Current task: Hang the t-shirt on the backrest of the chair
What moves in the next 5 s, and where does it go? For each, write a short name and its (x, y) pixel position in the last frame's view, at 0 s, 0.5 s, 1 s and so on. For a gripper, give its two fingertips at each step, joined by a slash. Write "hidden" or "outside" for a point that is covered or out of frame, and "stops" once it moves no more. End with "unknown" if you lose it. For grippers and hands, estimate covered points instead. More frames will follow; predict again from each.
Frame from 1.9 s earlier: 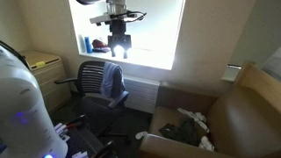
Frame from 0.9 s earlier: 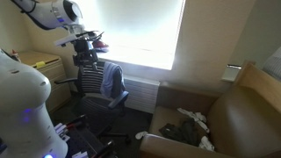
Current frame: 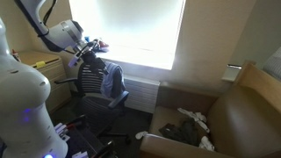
gripper: (107, 74)/(101, 78) (132, 91)/(128, 91) (137, 90)/(135, 88) (161, 103)/(162, 98) (162, 106)/(165, 101) (170, 115)/(177, 109) (169, 117)/(176, 112) (162, 126)/(170, 122) (159, 127)/(165, 124) (158, 128)/(165, 126) (161, 132)/(170, 128)

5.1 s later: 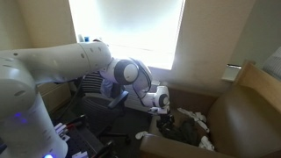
gripper: (162, 132)/(171, 128) (156, 133)/(167, 132) (161, 132)/(171, 130) (168, 136)/(179, 133) (169, 139)/(181, 137) (174, 134)/(186, 132) (168, 137)/(180, 137) (164, 133)/(175, 132) (164, 133)/(175, 131) (160, 133)/(170, 131) (156, 135)/(165, 131)

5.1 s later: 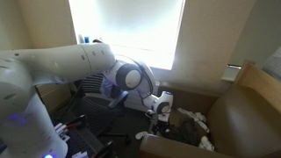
gripper: (155, 136)/(164, 132) (154, 141)/(159, 140) (156, 139)/(158, 138) (159, 130)/(159, 130) (159, 129)/(162, 129) (155, 130)/(163, 130) (153, 133)/(163, 133) (152, 135)/(163, 135) (150, 139)/(161, 138) (150, 137)/(161, 137) (157, 138)/(168, 138)

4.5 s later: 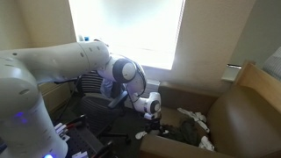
dark green t-shirt: (181, 133) (181, 133) (181, 133) (181, 133) (181, 133) (181, 133) (181, 133) (181, 133) (181, 130) (182, 121) (183, 102)
gripper: (149, 137)/(161, 137) (156, 139)/(168, 138) (157, 137)/(168, 136) (159, 133)/(169, 134) (157, 137)/(168, 140) (156, 137)/(167, 139) (156, 138)/(163, 140) (160, 139)/(160, 139) (164, 132)/(164, 132) (176, 104)/(177, 104) (185, 77)/(185, 76)

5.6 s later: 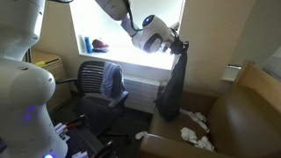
dark green t-shirt: (172, 90) (167, 77) (163, 63) (146, 53) (129, 43) (98, 30) (97, 35) (106, 41) (106, 43) (107, 45) (108, 47)
gripper: (185, 54)/(186, 54) (184, 53)/(184, 52) (165, 23)/(165, 22) (146, 10)/(146, 10) outside outside outside outside outside outside (106, 0)/outside

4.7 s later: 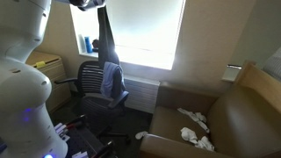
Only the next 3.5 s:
dark green t-shirt: (107, 46) (109, 47) (107, 45) (104, 45) (102, 50) (99, 54) (96, 62) (94, 70)
gripper: outside (105, 2)/(106, 2) (104, 6)/(105, 6) (103, 2)/(104, 2) (99, 14)/(99, 14) (98, 22)/(98, 22) (82, 21)/(83, 21) (76, 21)/(80, 22)

